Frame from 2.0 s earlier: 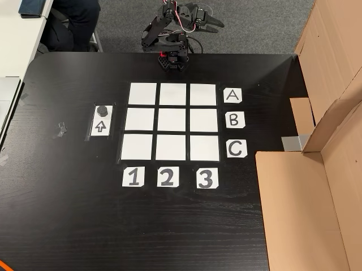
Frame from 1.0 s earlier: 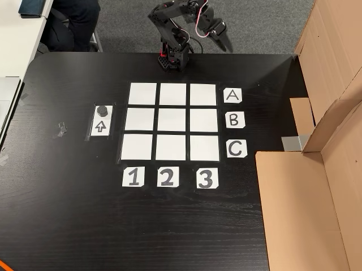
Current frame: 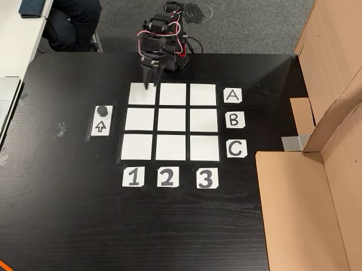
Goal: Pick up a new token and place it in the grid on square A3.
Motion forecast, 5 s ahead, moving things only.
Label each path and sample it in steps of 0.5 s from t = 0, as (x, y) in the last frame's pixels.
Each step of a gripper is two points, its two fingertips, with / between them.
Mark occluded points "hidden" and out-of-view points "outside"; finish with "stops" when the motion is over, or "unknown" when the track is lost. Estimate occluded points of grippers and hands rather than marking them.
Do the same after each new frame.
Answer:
gripper: (154, 88)/(149, 90) (126, 90)/(117, 91) (108, 93)/(98, 93) (107, 101)/(93, 102) (110, 105)/(94, 108) (111, 107)/(96, 111) (110, 110)/(95, 113) (109, 111)/(94, 114) (109, 112)/(100, 114) stops

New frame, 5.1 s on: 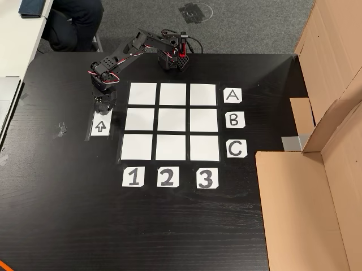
dark round token: (102, 109) (107, 106) (121, 105) (150, 100) (178, 89) (196, 81) (202, 82) (205, 85) (205, 89) stops
gripper: (109, 111)/(102, 112) (111, 109)/(103, 110) (128, 108)/(121, 111) (158, 101)/(153, 105) (182, 88)/(180, 93) (200, 79)/(201, 84) (207, 76)/(209, 81) (205, 83)/(207, 88) (204, 86)/(206, 92) stops

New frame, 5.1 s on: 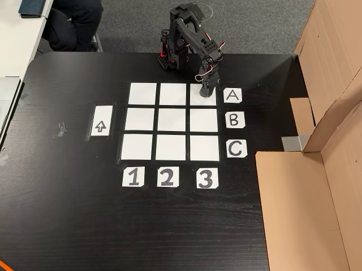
gripper: (204, 88)/(206, 94) (204, 88)/(206, 94) (203, 89)/(206, 96) (203, 89)/(207, 99) (205, 85)/(209, 95) (209, 78)/(215, 87) (224, 63)/(231, 67) (239, 30)/(246, 27) (233, 19)/(240, 13) (230, 16)/(234, 12) (226, 15)/(226, 14)

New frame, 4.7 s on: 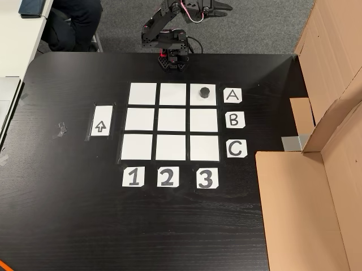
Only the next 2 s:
gripper: (228, 14)/(231, 11) (225, 16)/(225, 16) (226, 22)/(226, 22) (225, 26)/(225, 26) (225, 27)/(225, 27)

